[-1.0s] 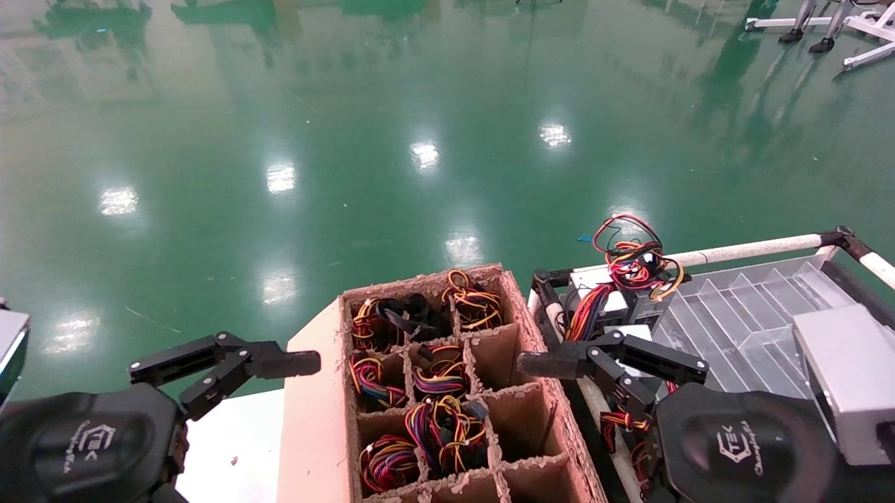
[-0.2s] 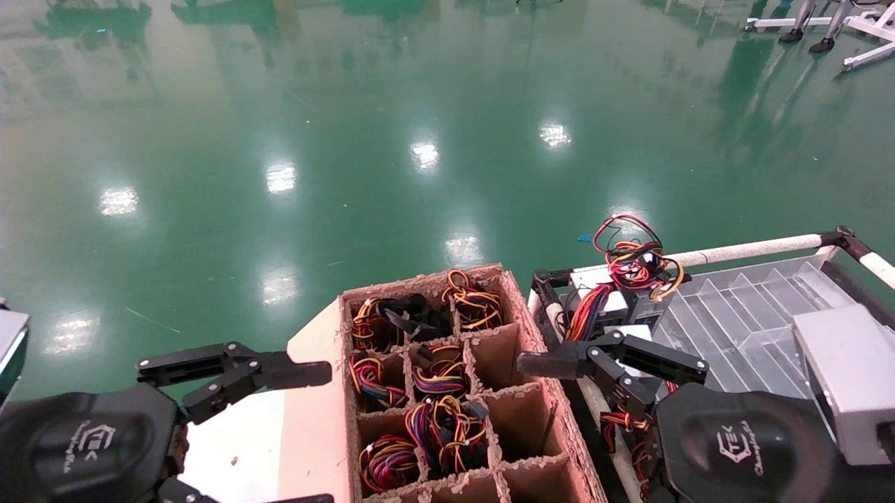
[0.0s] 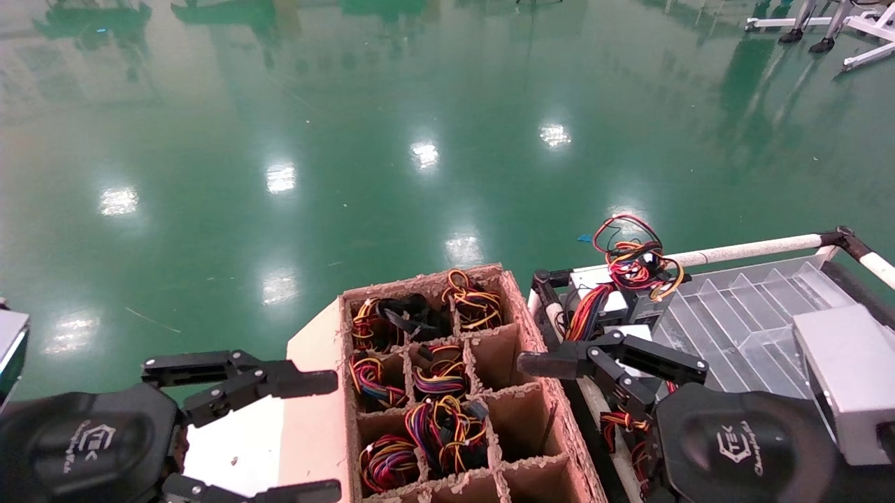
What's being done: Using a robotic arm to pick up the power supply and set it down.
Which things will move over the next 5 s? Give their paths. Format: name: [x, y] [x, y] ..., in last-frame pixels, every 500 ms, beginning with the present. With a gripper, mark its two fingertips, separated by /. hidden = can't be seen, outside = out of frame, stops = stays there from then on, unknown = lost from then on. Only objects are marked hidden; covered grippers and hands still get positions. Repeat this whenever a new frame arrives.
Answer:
power supply with colored cables: [475, 310] [475, 310] [475, 310] [475, 310] [475, 310] [475, 310] [475, 308] [477, 276] [510, 205] [591, 163] [679, 206]
robot's left gripper: [330, 492]/[331, 375] [343, 452]/[343, 403] [345, 432]/[345, 420] [345, 430]/[345, 422] [345, 433]/[345, 420] [343, 455]/[342, 401] [329, 493]/[330, 375] outside/[320, 362] stops
robot's right gripper: outside/[529, 393] [495, 395]/[515, 318] [474, 346]/[493, 287] [467, 326]/[483, 275] [460, 315]/[472, 276] [467, 309]/[473, 292] [473, 298]/[475, 293] [476, 242]/[477, 239] [518, 134]/[520, 130] [679, 16]/[683, 11] [812, 65]/[816, 60]

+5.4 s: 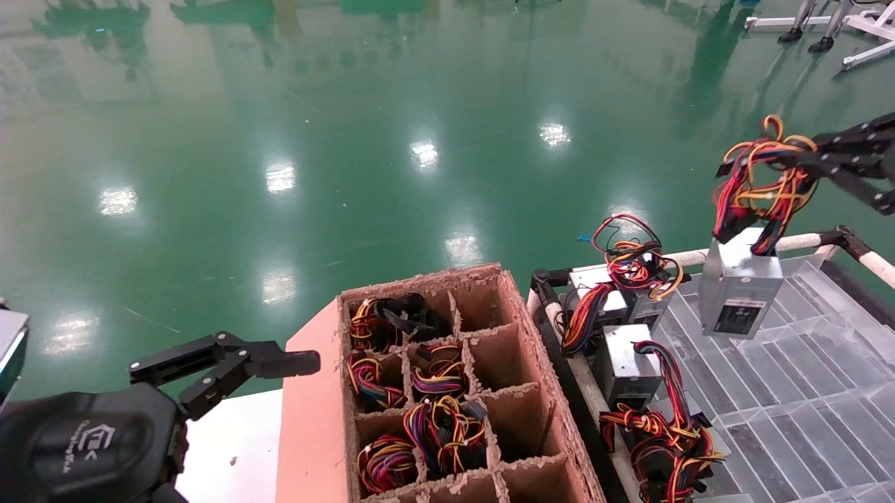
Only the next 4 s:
power supply with colored cables: [750, 240] [695, 290] [683, 307] [681, 315] [680, 323] [690, 325] [687, 327] [681, 331] [677, 335]
robot's right gripper: [782, 161]/[785, 157] [719, 225]/[720, 221] [711, 245]/[712, 241] [720, 251]/[721, 247] [710, 280]/[711, 277] [718, 275]/[719, 272] [710, 280]/[711, 277] [697, 279]/[700, 269] [655, 276]/[665, 247]

